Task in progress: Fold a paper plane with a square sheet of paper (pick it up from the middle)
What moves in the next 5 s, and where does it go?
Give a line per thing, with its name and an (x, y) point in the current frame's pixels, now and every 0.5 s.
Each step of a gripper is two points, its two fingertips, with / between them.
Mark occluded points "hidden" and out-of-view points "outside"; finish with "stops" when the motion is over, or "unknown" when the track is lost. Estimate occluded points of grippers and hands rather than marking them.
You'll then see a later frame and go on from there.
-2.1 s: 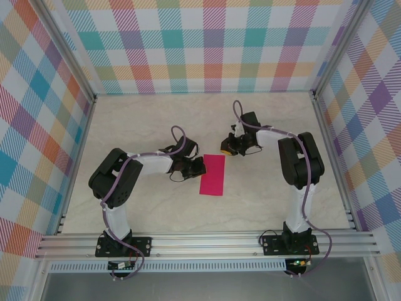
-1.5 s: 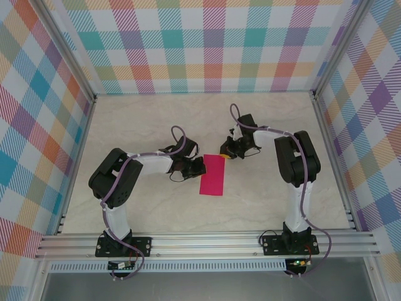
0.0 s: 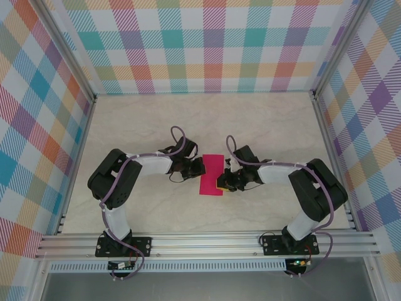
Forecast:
robot's left gripper: (204, 174)/(204, 174) (204, 174)/(204, 174) (204, 174)/(204, 174) (204, 174)/(204, 174) (204, 174)/(204, 174) (204, 174)/(204, 174) (198, 176)/(201, 175) (194, 172)/(201, 170) (194, 174)/(200, 171) (195, 176)/(201, 172) (196, 178)/(202, 175)
robot's right gripper: (217, 186)/(218, 187) (216, 189)/(218, 190) (218, 188)/(220, 189) (221, 155)/(222, 156) (217, 154)/(219, 155) (218, 155)/(220, 156) (219, 163)/(222, 165) (219, 166)/(223, 168) (216, 175)/(221, 177) (216, 178)/(221, 180) (218, 180)/(222, 182)

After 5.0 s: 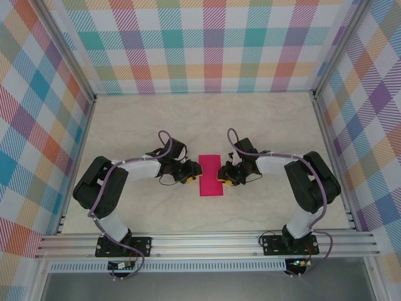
folded red paper: (211, 175) (211, 175) (211, 175) (211, 175) (211, 175) (211, 173) (211, 174) (210, 172) (207, 166) (200, 164) (198, 172)
robot's left gripper: (196, 178)/(202, 175) (198, 179)/(204, 176) (200, 180)/(206, 176) (200, 180)/(206, 176) (202, 180)/(208, 177) (206, 175)/(208, 174) (203, 176)/(210, 172) (207, 170)/(207, 170) (205, 161)/(205, 161) (199, 149)/(199, 149) (199, 171)/(199, 171)
robot's right gripper: (218, 180)/(222, 182) (218, 180)/(222, 182) (218, 180)/(222, 182) (218, 180)/(222, 182) (218, 180)/(222, 182) (218, 179)/(223, 182) (219, 177)/(226, 180) (221, 179)/(227, 182) (221, 175)/(228, 179) (228, 171)/(235, 175) (227, 171)/(236, 174)

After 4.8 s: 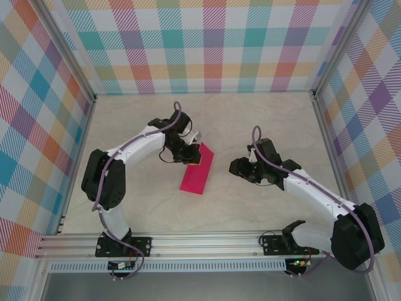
robot's left gripper: (199, 164)/(199, 164) (199, 169)/(199, 169) (198, 168)/(198, 168) (198, 169)/(198, 169) (198, 169)/(198, 169) (197, 169)/(199, 169) (179, 161)/(188, 158) (173, 170)/(179, 167) (176, 173)/(182, 171) (179, 175)/(184, 172) (181, 175)/(185, 173)
robot's right gripper: (230, 170)/(238, 173) (214, 182)/(225, 183) (185, 191)/(200, 185) (191, 188)/(200, 184) (193, 189)/(199, 186) (196, 186)/(198, 186) (199, 185)/(199, 185) (201, 180)/(202, 180) (203, 181)/(203, 181) (202, 180)/(203, 180) (205, 182)/(206, 182)

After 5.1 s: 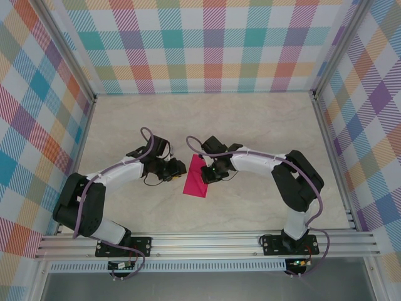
robot's left gripper: (181, 175)/(186, 173) (183, 176)/(187, 173) (183, 176)/(187, 174) (184, 176)/(188, 174) (190, 175)/(191, 173) (193, 174)/(195, 173) stops

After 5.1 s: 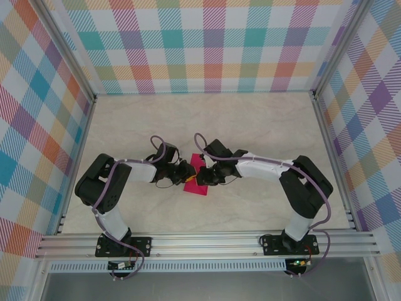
robot's right gripper: (198, 184)/(200, 184) (197, 188)/(198, 188) (201, 191)/(204, 191) (200, 189)/(202, 189) (200, 187)/(203, 188) (200, 186)/(202, 187) (200, 193)/(203, 194) (201, 194)/(203, 195) (203, 195)/(204, 196) (199, 185)/(201, 185) (200, 190)/(202, 190)

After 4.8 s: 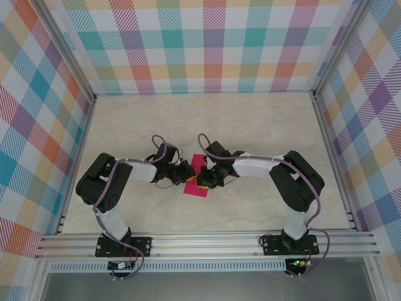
robot's right gripper: (198, 186)/(199, 186) (200, 189)/(202, 190) (201, 192)/(203, 192) (201, 194)/(203, 194) (199, 188)/(201, 189) (201, 193)/(203, 193) stops

